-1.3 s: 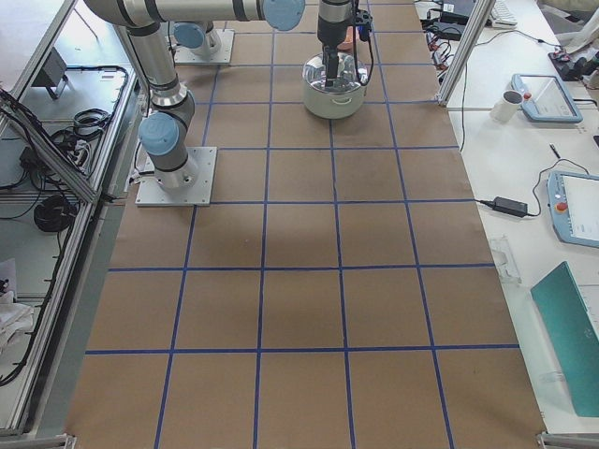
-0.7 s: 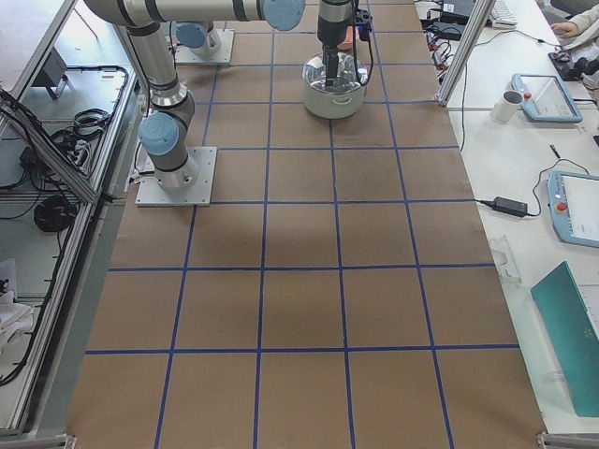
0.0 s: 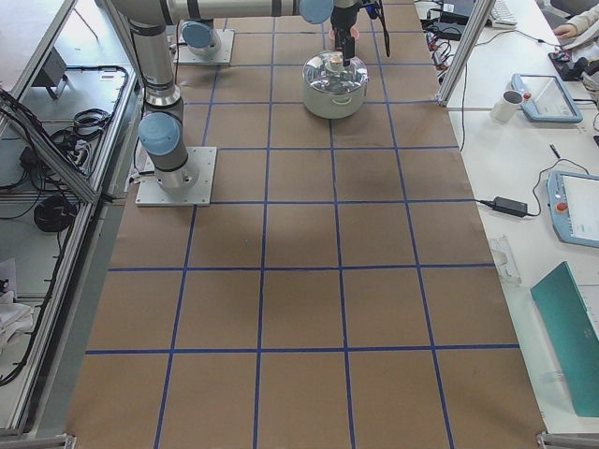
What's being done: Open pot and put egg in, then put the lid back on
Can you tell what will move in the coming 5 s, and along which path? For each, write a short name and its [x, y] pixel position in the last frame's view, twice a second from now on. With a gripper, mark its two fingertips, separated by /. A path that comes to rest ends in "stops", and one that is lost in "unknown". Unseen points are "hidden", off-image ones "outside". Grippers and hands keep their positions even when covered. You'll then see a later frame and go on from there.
glass pot lid: [335, 72] [335, 72] [335, 72] [335, 72] [335, 72] [335, 71] [334, 66] [332, 60] [333, 58] [339, 76] [342, 88]
robot's left gripper: [350, 5]/[353, 16] [356, 21]/[359, 33] [349, 18]/[350, 30] [343, 22]/[346, 33] [344, 24]/[345, 35] [344, 27]/[345, 38] [344, 29]/[345, 40] [343, 31]/[345, 41] [343, 35]/[344, 43] [343, 37]/[344, 42] [345, 33]/[345, 38]
robot's right gripper: [338, 48]/[345, 66] [340, 44]/[349, 60] [336, 47]/[345, 62] [335, 53]/[343, 68] [333, 54]/[341, 69] [330, 59]/[337, 71] [331, 59]/[336, 67] [329, 51]/[334, 59] [330, 46]/[334, 55] [337, 57]/[341, 67] [338, 75]/[341, 86]

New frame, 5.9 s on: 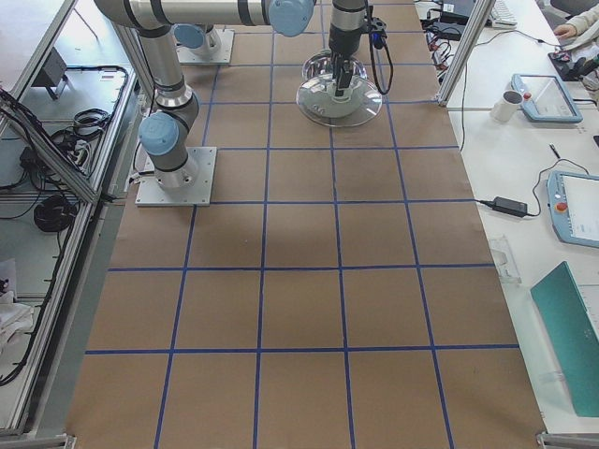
glass pot lid: [339, 100] [338, 100] [338, 99] [338, 99] [337, 91] [336, 82] [337, 72] [336, 65] stops
robot's left gripper: [348, 16]/[350, 22] [342, 39]/[343, 45] [336, 67]/[336, 74] [334, 74]/[335, 81] [336, 60]/[338, 73] [333, 29]/[335, 41] outside outside outside stops
robot's right gripper: [336, 84]/[339, 95] [336, 84]/[339, 95] [335, 83]/[338, 94] [335, 83]/[338, 94] [335, 82]/[338, 93] [333, 73]/[337, 83] [332, 57]/[338, 67] [331, 50]/[338, 58] stops

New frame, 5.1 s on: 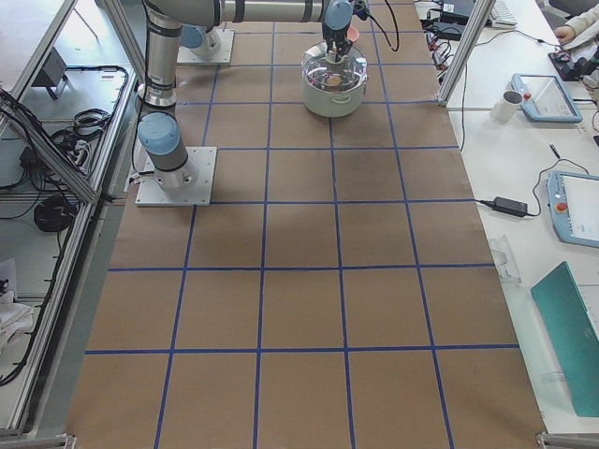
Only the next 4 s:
robot's right gripper: [329, 54]/[336, 62] [328, 56]/[336, 64] [328, 58]/[336, 66] [328, 58]/[335, 66] [325, 49]/[338, 63] [329, 44]/[341, 61] [333, 59]/[339, 79] [331, 64]/[333, 84] [330, 64]/[332, 84]

